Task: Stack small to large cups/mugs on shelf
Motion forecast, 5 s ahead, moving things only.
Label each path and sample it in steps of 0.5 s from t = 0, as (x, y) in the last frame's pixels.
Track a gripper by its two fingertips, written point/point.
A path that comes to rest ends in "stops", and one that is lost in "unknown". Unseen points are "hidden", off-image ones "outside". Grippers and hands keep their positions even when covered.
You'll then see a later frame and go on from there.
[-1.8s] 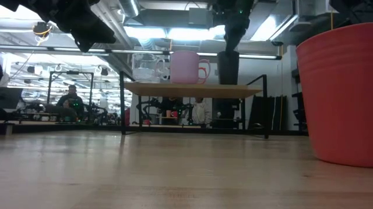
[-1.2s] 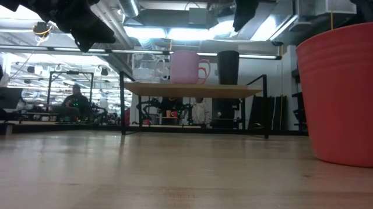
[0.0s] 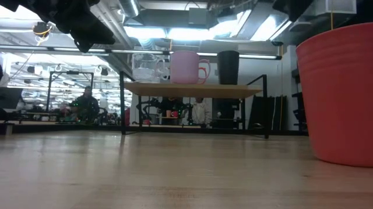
red plastic cup: (352, 95) (352, 95) (352, 95) (353, 95) (353, 89) (333, 61) (293, 20) (270, 4) hidden (237, 7) (238, 15)
robot's right gripper: outside/(288, 20) outside/(340, 11) outside/(361, 26) outside/(362, 61) outside/(364, 92) (361, 51)/(360, 52) outside outside outside outside (243, 1)/(242, 1)

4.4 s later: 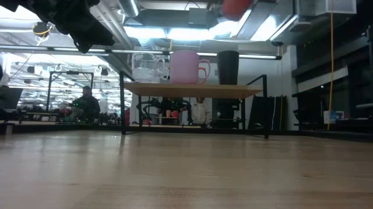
red plastic cup: (237, 6) (238, 13) (234, 26) (237, 29) (245, 36) (244, 39) (240, 41) (239, 48) (238, 55) (237, 58) (237, 60)
robot's right gripper: outside outside (237, 16)/(236, 16) (235, 16)/(235, 16) (246, 24)/(246, 24) (246, 30)/(246, 30) (241, 33)/(241, 33) (237, 37)/(237, 37) (237, 44)/(237, 44) (237, 51)/(237, 51) (236, 51)/(236, 51)

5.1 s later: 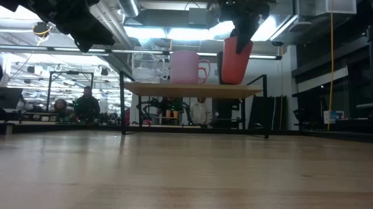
robot's right gripper: (236, 51)/(236, 51) (236, 55)/(236, 55) (236, 54)/(235, 55) (235, 54)/(234, 55) (235, 54)/(234, 55) (235, 53)/(233, 55) (237, 41)/(234, 44) outside/(239, 3) outside outside outside

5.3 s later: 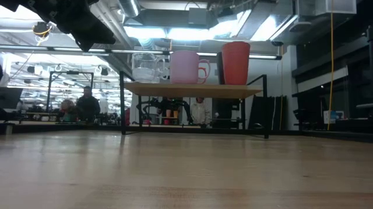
robot's left gripper: (114, 41)/(112, 36) (114, 41)/(112, 36) (114, 41)/(112, 36) (114, 41)/(112, 36) (114, 41)/(112, 37) (111, 14)/(108, 9) outside (87, 0)/outside outside (91, 21)/(87, 15) (92, 26)/(87, 21)
robot's right gripper: outside (279, 2)/(276, 14) (272, 43)/(269, 53) (277, 60)/(274, 69) (277, 74)/(279, 80) stops

